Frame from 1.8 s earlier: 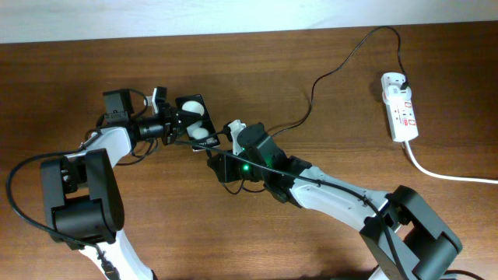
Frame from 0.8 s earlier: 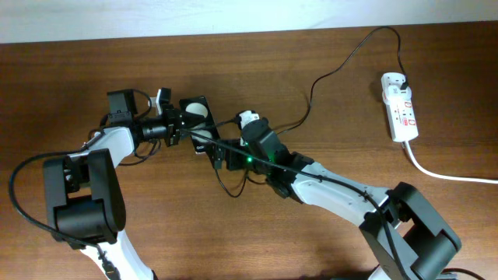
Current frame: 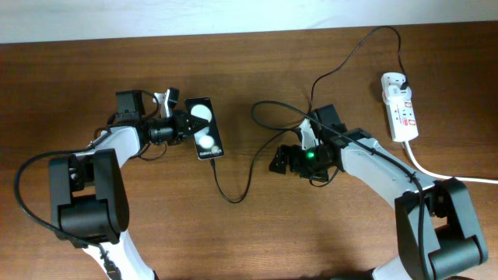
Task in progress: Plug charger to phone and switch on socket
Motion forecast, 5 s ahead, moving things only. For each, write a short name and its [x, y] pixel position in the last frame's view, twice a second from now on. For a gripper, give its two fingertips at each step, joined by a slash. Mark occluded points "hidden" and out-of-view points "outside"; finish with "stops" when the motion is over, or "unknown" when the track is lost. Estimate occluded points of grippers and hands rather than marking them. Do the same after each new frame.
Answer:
black smartphone: [204, 128] [206, 136] [208, 144] [208, 144] [210, 143] stops
robot's left gripper: [207, 123]/[208, 123] [215, 127]/[215, 127] [208, 141]/[212, 139] [204, 141]/[219, 132] [202, 140]/[222, 128] [203, 141]/[223, 130] [197, 141]/[221, 130] [172, 141]/[193, 125] stops
robot's right gripper: [271, 168]/[300, 174] [272, 167]/[301, 174] [272, 167]/[301, 174] [272, 167]/[301, 174] [272, 167]/[301, 174] [272, 167]/[301, 174] [272, 167]/[301, 174] [272, 167]/[301, 174] [275, 166]/[305, 172] [282, 172]/[307, 178] [342, 133]/[378, 150]

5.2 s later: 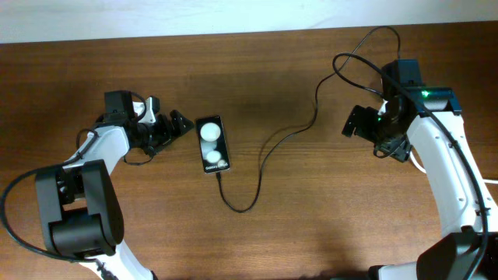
robot's right gripper: [349, 132]/[385, 150] [349, 137]/[386, 153] [405, 115]/[435, 141] [434, 70]/[464, 98] [412, 108]/[441, 130] [413, 105]/[441, 126] [410, 103]/[437, 125] [408, 105]/[433, 128] [396, 115]/[424, 134] [400, 122]/[431, 139] [400, 122]/[431, 139]

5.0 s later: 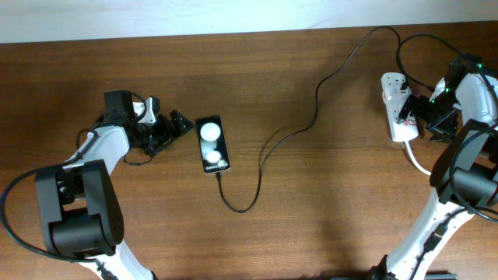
robot's left gripper: [172, 141]/[193, 125] [172, 141]/[193, 125] [172, 141]/[193, 125] [167, 124]/[191, 110] [167, 123]/[200, 121] [170, 174]/[203, 178] [164, 196]/[199, 201] [148, 176]/[188, 183] stops

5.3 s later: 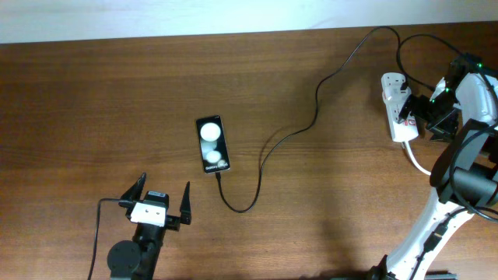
robot's right gripper: [400, 122]/[431, 139] [400, 121]/[431, 137] [367, 85]/[404, 93] [337, 70]/[379, 71] [350, 91]/[395, 91] [321, 169]/[355, 169] [321, 167]/[354, 164] [324, 180]/[358, 175] [330, 179]/[366, 171] [335, 174]/[373, 164] [335, 174]/[373, 164]

